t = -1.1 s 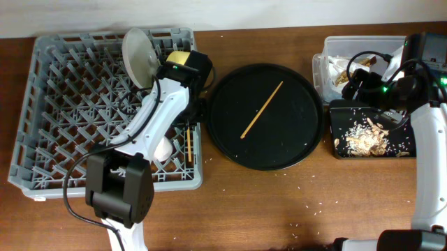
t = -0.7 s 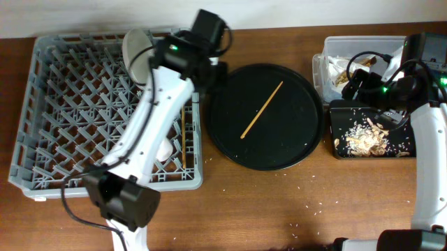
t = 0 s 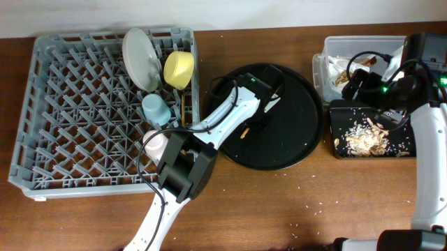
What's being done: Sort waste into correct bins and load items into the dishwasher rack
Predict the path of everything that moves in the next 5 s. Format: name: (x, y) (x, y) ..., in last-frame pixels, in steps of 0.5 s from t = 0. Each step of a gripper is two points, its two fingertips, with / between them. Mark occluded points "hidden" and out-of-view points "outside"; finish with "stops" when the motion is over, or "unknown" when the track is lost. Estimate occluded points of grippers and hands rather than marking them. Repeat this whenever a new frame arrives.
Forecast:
wooden chopstick: (262, 109) (263, 110) (236, 100) (184, 91) (189, 120) (191, 130) stops
robot's left gripper: (249, 120)/(259, 127) (259, 123)/(259, 124) (247, 90)/(247, 90) (178, 117)/(178, 117) (179, 131)/(192, 131) (123, 126)/(169, 121) (80, 172)/(132, 164) (93, 154)/(132, 144) (92, 167)/(131, 157) stops
robot's right gripper: (343, 91)/(376, 107) (343, 91)/(376, 107) (343, 91)/(376, 107) (343, 91)/(376, 108) (343, 91)/(376, 108) (343, 91)/(376, 107) (343, 91)/(376, 107) (343, 91)/(376, 108) (343, 91)/(376, 108) (342, 91)/(375, 107) (317, 126)/(357, 122)

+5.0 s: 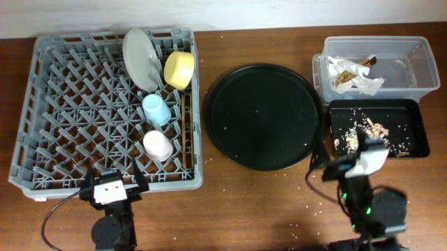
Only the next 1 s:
robot's right gripper: (316, 132)/(355, 128) (303, 155)/(337, 149) (303, 155)/(337, 149)

